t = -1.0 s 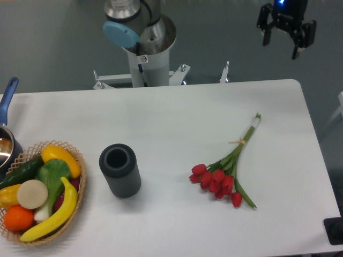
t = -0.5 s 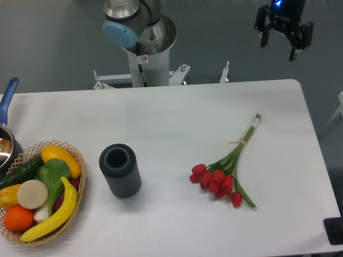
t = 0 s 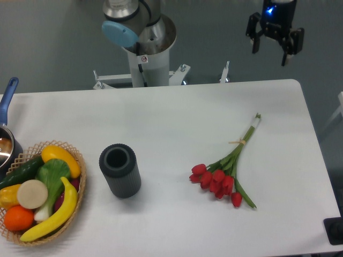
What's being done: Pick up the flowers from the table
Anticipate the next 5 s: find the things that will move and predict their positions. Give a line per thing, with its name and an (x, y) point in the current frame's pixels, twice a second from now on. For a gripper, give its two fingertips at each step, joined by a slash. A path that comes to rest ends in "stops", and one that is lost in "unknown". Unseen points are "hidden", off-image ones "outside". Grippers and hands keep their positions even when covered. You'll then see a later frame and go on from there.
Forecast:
gripper: (284, 64)/(256, 53) (271, 82)/(242, 71) (264, 108)/(236, 97) (254, 132)/(227, 120) (248, 147)/(223, 133) (247, 158)/(223, 144) (248, 167)/(224, 152) (243, 168)/(221, 154) (240, 166)/(226, 158) (239, 165)/(229, 159) (242, 165)/(231, 159)

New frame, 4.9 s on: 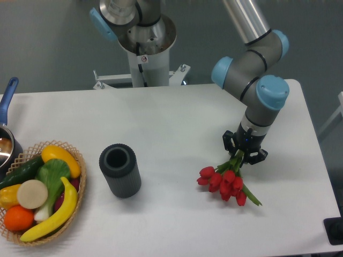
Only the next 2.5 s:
bunch of red tulips: (232, 170) (234, 168) (237, 153) (247, 135) (257, 120) (265, 108)
gripper: (241, 165)/(231, 159) (244, 164)/(232, 158) (244, 155)/(230, 150) (252, 140)/(237, 136) (264, 125)/(248, 121) (265, 123)/(249, 119)

